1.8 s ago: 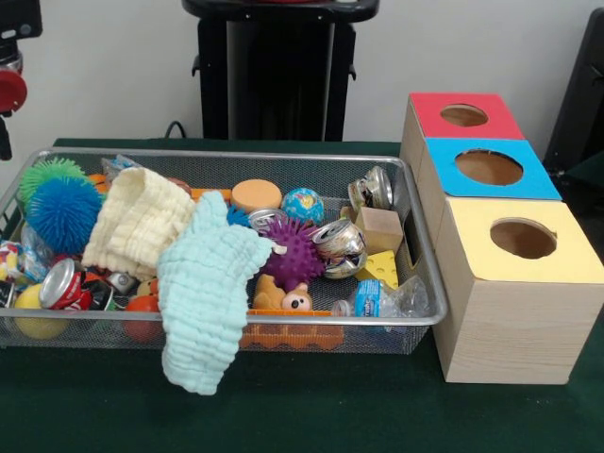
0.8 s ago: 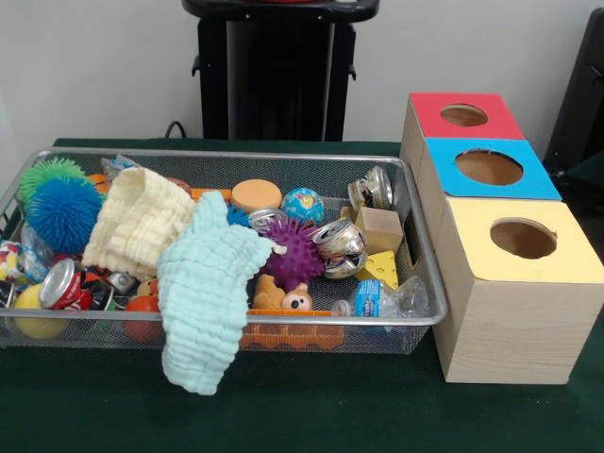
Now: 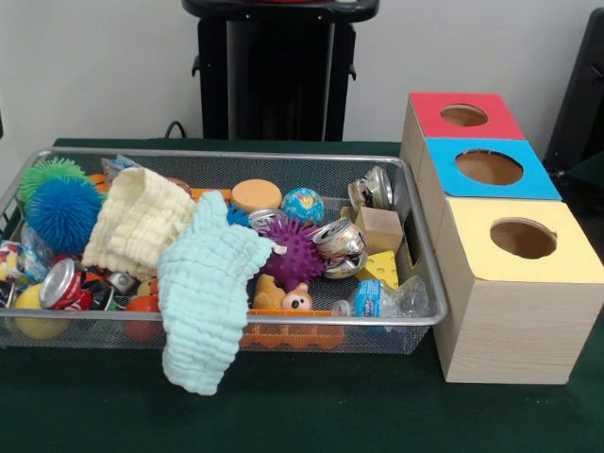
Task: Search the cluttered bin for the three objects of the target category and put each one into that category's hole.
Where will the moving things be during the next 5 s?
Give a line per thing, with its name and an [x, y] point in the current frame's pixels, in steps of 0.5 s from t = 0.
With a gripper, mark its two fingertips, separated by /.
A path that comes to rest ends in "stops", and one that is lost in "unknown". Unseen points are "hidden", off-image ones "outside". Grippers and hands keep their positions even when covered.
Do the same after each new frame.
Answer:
crushed dark soda can: [3, 297] [4, 297] [4, 297] [4, 297] [4, 297] [4, 297] [4, 297] [11, 289] stops
gripper: outside outside outside outside outside [14, 223]/[14, 223] [26, 252]/[26, 252] outside outside stops

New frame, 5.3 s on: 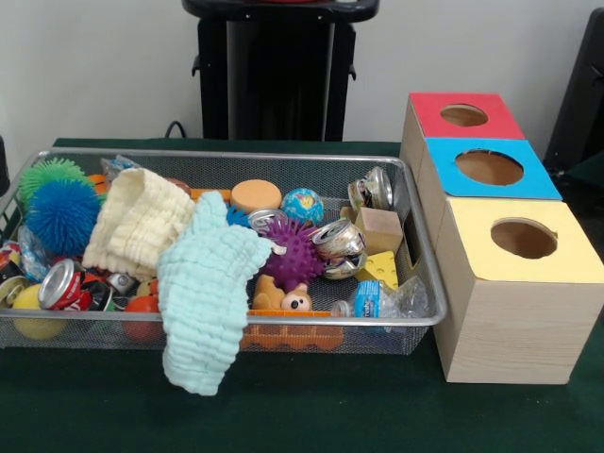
gripper: outside outside outside outside outside outside outside outside [10, 197]/[10, 197] outside outside

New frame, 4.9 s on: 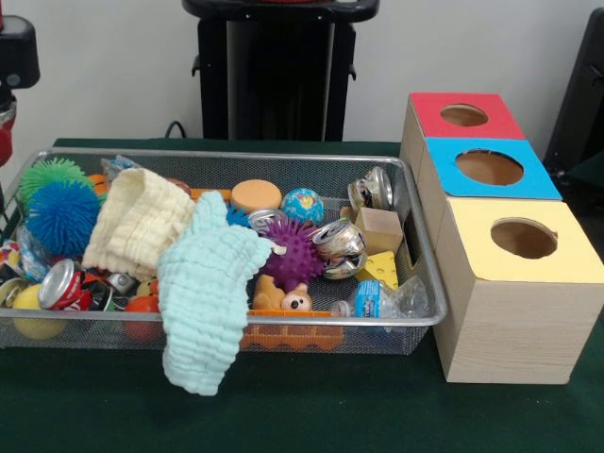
crushed red and black cola can: [75, 288] [75, 288] [75, 288] [75, 288] [75, 288] [75, 288] [75, 288] [87, 290] [93, 291] stops
crushed dark soda can: [9, 286] [9, 286] [9, 286] [9, 286] [9, 286] [9, 286] [9, 286] [4, 295] [2, 299] stops
gripper: outside outside outside outside outside outside outside [19, 269]/[19, 269] [59, 262]/[59, 262] [40, 257]/[40, 257] [1, 240]/[1, 240]

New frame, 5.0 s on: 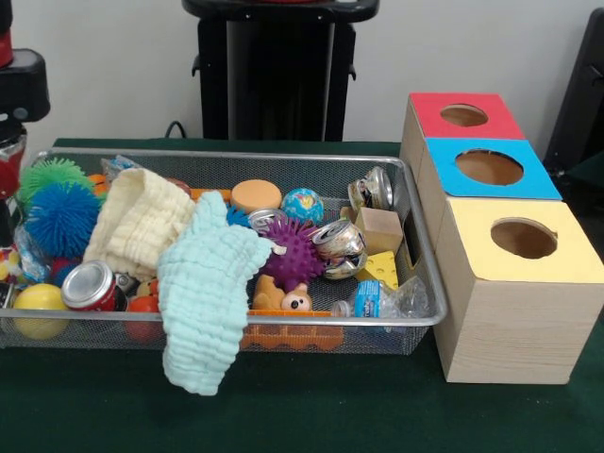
yellow ball: [42, 311] [42, 311] [42, 311] [42, 311] [42, 311] [44, 311] [45, 311] [49, 312] [59, 313] [70, 313] [76, 308]
crushed red and black cola can: [93, 291] [93, 291] [93, 291] [93, 291] [93, 291] [95, 290] [96, 290] [98, 288] [101, 288] [103, 289] [108, 288]
blue spiky ball: [63, 221] [63, 221] [62, 226] [59, 234] [59, 235] [59, 236] [60, 236] [61, 236] [64, 236] [65, 239] [62, 242]
crushed clear plastic bottle: [32, 255] [32, 255] [30, 258] [21, 263] [21, 266] [25, 272] [27, 273] [30, 272] [37, 273] [36, 274] [28, 274]
crushed dark soda can: [2, 299] [2, 299] [2, 299] [2, 299] [2, 299] [3, 300] [4, 301] [5, 302] [10, 307] [16, 310] [17, 310]
gripper: [1, 240]/[1, 240] outside [6, 235]/[6, 235] outside outside outside outside outside [16, 281]/[16, 281] [37, 294]/[37, 294] [59, 292]/[59, 292]

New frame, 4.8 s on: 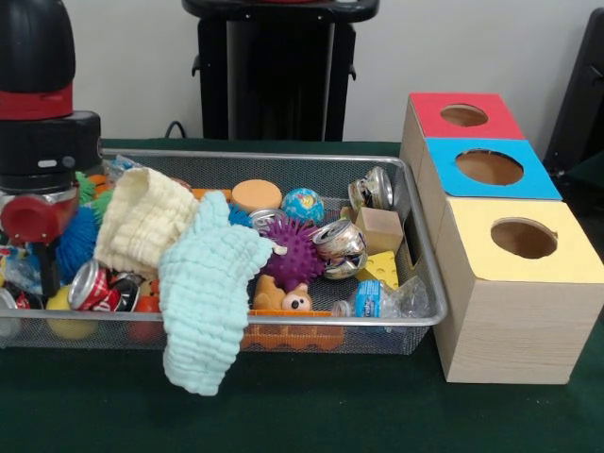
yellow ball: [73, 312] [80, 301] [75, 290] [72, 283] stops
gripper: [48, 293]/[48, 293] [69, 277]/[69, 277] [117, 212]/[117, 212] [75, 205]/[75, 205] outside outside outside outside outside outside outside

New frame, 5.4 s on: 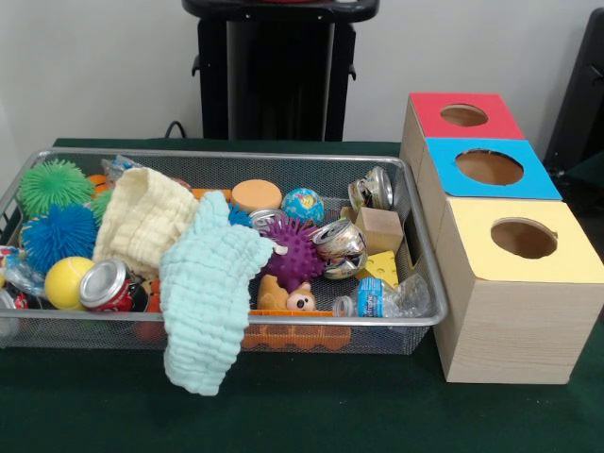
gripper: outside outside outside outside outside outside outside outside outside outside [2, 160]/[2, 160]

